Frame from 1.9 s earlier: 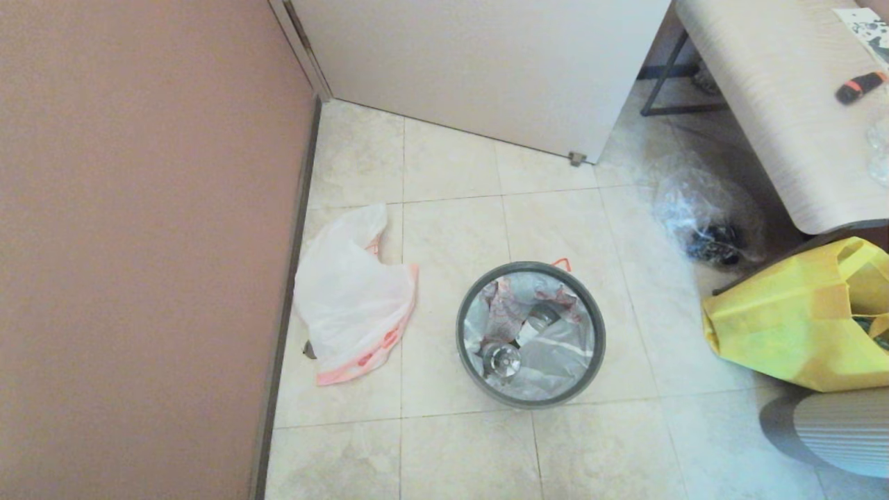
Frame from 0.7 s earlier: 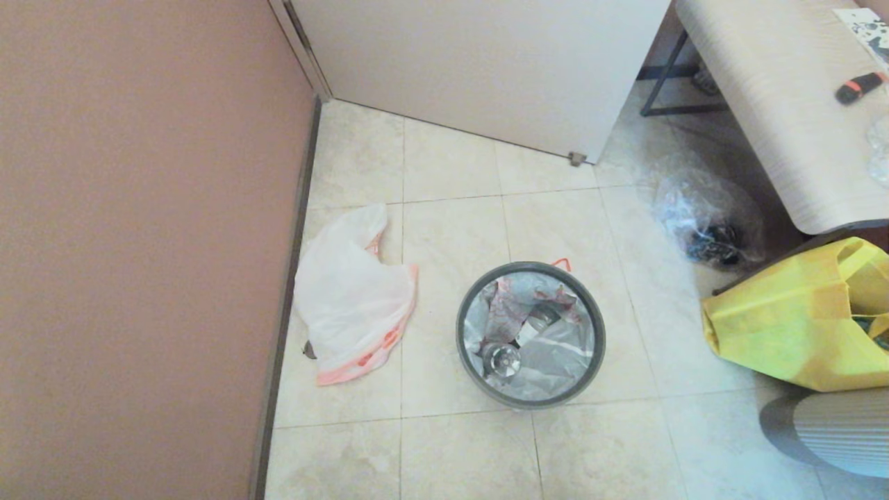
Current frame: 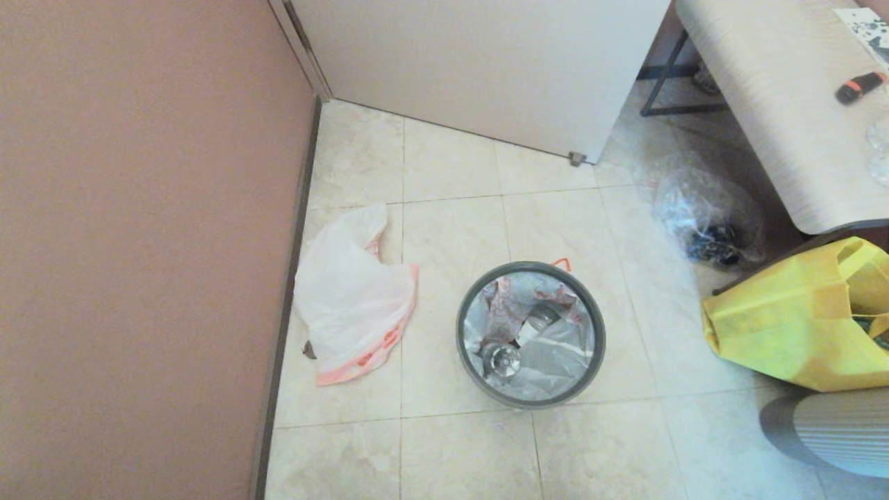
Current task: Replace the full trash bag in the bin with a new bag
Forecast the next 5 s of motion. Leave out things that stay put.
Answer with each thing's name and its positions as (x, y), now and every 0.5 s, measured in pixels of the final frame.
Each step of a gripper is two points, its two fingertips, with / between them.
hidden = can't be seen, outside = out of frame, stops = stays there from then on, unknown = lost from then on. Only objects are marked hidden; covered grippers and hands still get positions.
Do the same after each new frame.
robot's right gripper: outside outside (826, 259)/(828, 259) (684, 282)/(685, 282) (615, 318)/(635, 311) (586, 325)/(627, 312) (594, 321)/(616, 314) (604, 316)/(605, 316) (598, 313)/(599, 313) (598, 300)/(600, 300) (622, 298)/(624, 297)

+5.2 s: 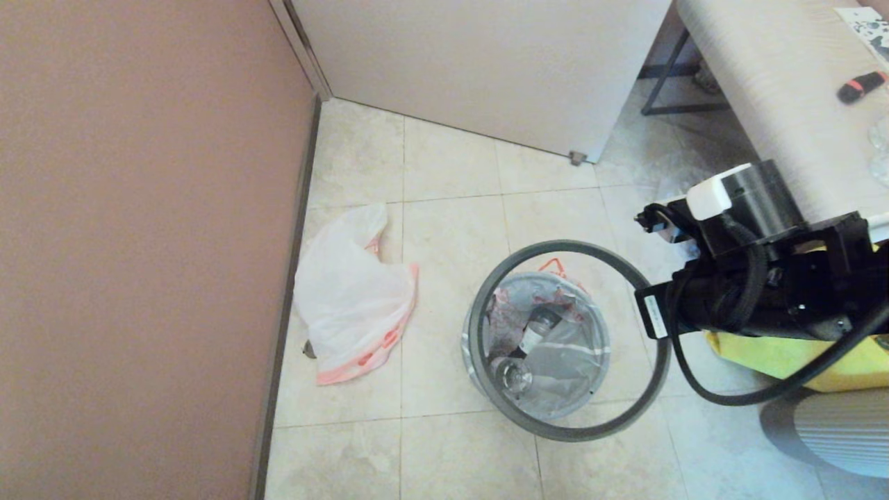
gray plastic bin ring: (569, 340) (671, 378) (726, 407) (687, 408) (645, 396) (636, 416) (620, 422) stops
round dark trash bin: (535, 347) (535, 347) (535, 347) (535, 347) (535, 347) (535, 347) (535, 347) (535, 347) (535, 347) (530, 347) (517, 344)
full translucent trash bag: (535, 346) (535, 346) (535, 346) (535, 346) (535, 346) (535, 346) (535, 346) (535, 346) (535, 346) (530, 345) (517, 343)
robot's right gripper: (649, 299)/(651, 298) (759, 345)/(760, 345) (813, 377)/(815, 376) (756, 384)/(757, 383) (699, 370)/(700, 370) (691, 391)/(700, 389) (687, 397)/(725, 391) (693, 406)/(748, 399) (652, 370)/(688, 368) (621, 352)/(622, 352) (594, 374)/(595, 374)

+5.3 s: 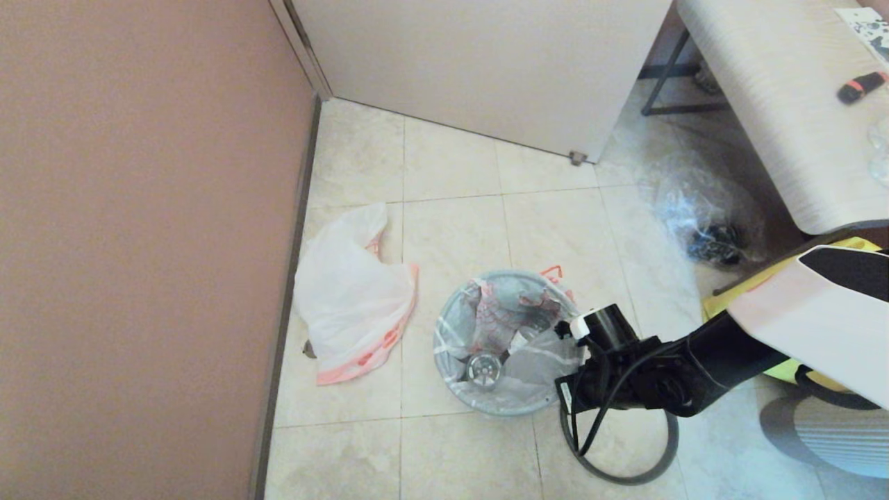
round dark trash bin: (508, 343) (518, 369) (518, 371) (518, 371) (504, 376) (513, 386) stops
full translucent trash bag: (508, 342) (518, 368) (518, 369) (518, 369) (504, 375) (514, 385) stops
robot's right gripper: (569, 388)/(570, 388) (586, 417)/(587, 417) (612, 389)/(613, 389) (598, 372)/(599, 372) (579, 404)/(580, 404) (620, 352)/(621, 352) (606, 334)/(619, 333) (588, 338)/(623, 333) (584, 349)/(627, 342) (582, 350)/(627, 343) (585, 342)/(630, 332)

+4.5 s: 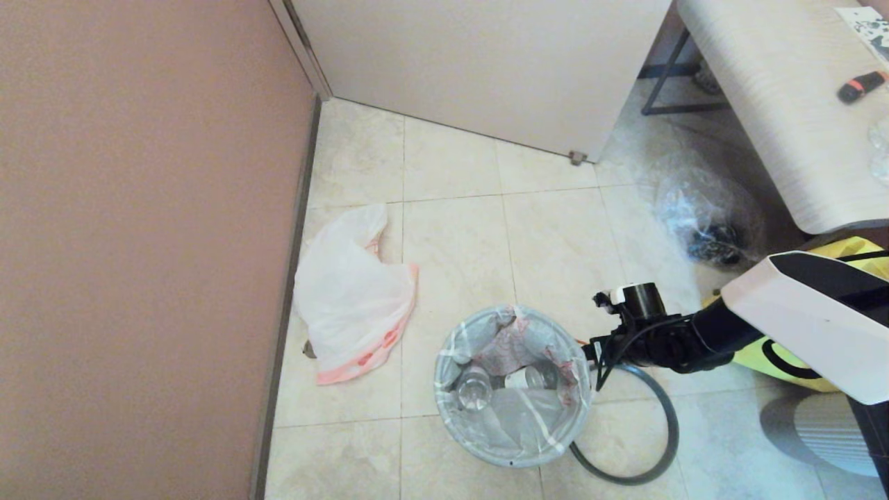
round dark trash bin: (513, 386) (513, 386) (513, 386) (513, 386) (515, 386) (517, 387) (523, 387) (525, 383) (522, 376) stops
full translucent trash bag: (514, 385) (514, 385) (515, 385) (515, 385) (516, 385) (519, 385) (525, 385) (526, 381) (523, 374) stops
robot's right gripper: (582, 350)/(627, 342) (585, 342)/(630, 331) (594, 340)/(617, 335) (606, 338)/(607, 338) (599, 342)/(600, 341) (584, 343)/(585, 343) (568, 353)/(569, 353) (540, 353)/(541, 352) (523, 356)/(524, 356) (536, 329)/(537, 329) (528, 351)/(529, 350)

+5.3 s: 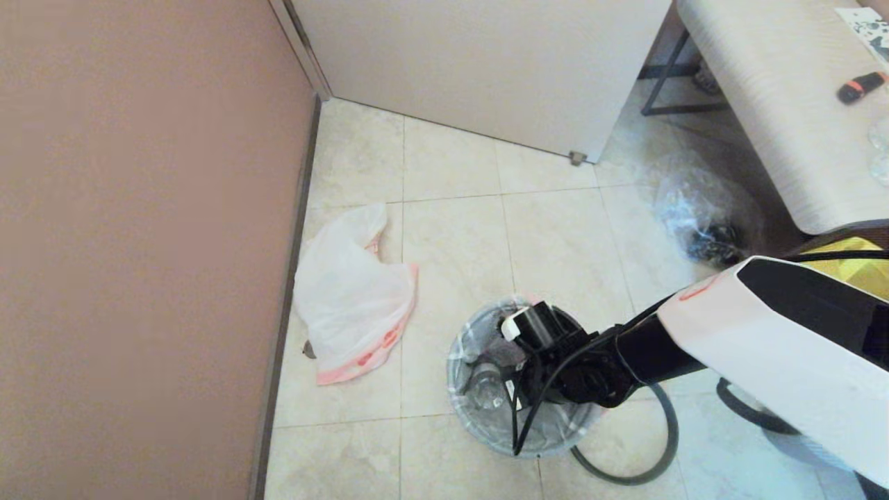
gray plastic bin ring: (620, 422) (629, 428) (629, 428) (635, 428) (640, 428) stops
round dark trash bin: (525, 378) (539, 404) (538, 406) (545, 391) (551, 376) (557, 364) stops
full translucent trash bag: (524, 376) (533, 404) (529, 406) (537, 390) (545, 375) (552, 362) stops
robot's left gripper: outside outside outside outside outside outside/(92, 448) (201, 311)/(242, 391) (384, 293)/(450, 339) (423, 323)/(485, 351) (442, 344)/(503, 368) (454, 341)/(514, 358)
robot's right gripper: (523, 381)/(524, 380) (521, 387)/(522, 386) (543, 365)/(544, 365) (549, 349)/(551, 349) (554, 357)/(555, 357) (553, 359)/(554, 359) (559, 353)/(560, 353) (569, 348)/(570, 348) (572, 353)/(573, 353) stops

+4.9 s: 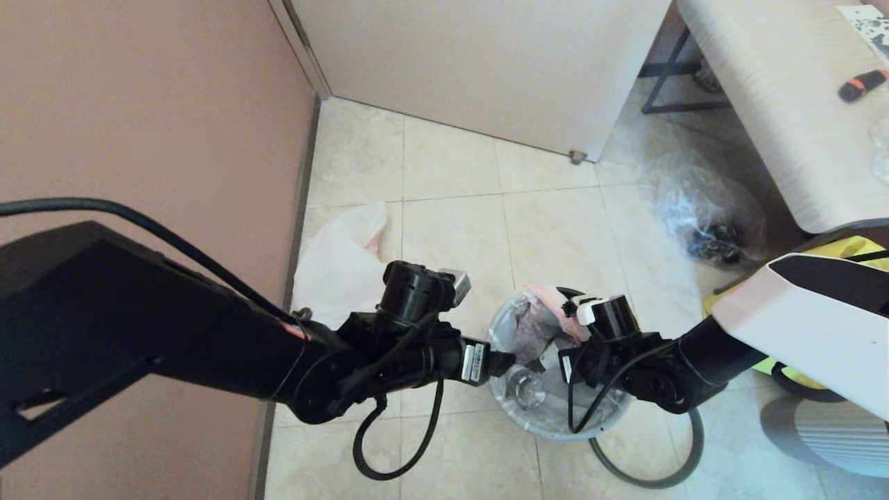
round dark trash bin: (558, 364) (558, 364) (558, 364) (558, 364) (561, 364) (565, 386) (563, 375) (563, 353) (564, 346) (567, 347) (570, 350)
full translucent trash bag: (557, 362) (557, 362) (557, 362) (557, 362) (559, 364) (565, 384) (563, 371) (557, 354) stops
robot's left gripper: (452, 341)/(513, 359) (467, 355)/(501, 364) (481, 363)/(483, 364) (471, 365)/(505, 375) (481, 362)/(509, 370) (495, 363)/(501, 365) (494, 348)/(500, 349) (492, 328)/(498, 329) (482, 322)/(496, 325) (460, 316)/(500, 322) (423, 326)/(479, 336)
robot's right gripper: (575, 354)/(576, 354) (575, 356)/(576, 355) (574, 356)/(575, 355) (575, 354)/(576, 354) (576, 352)/(577, 352) (576, 350)/(577, 349) (568, 337)/(569, 337) (545, 323)/(547, 323) (543, 317)/(544, 316) (537, 310)/(538, 309) (545, 296)/(546, 295)

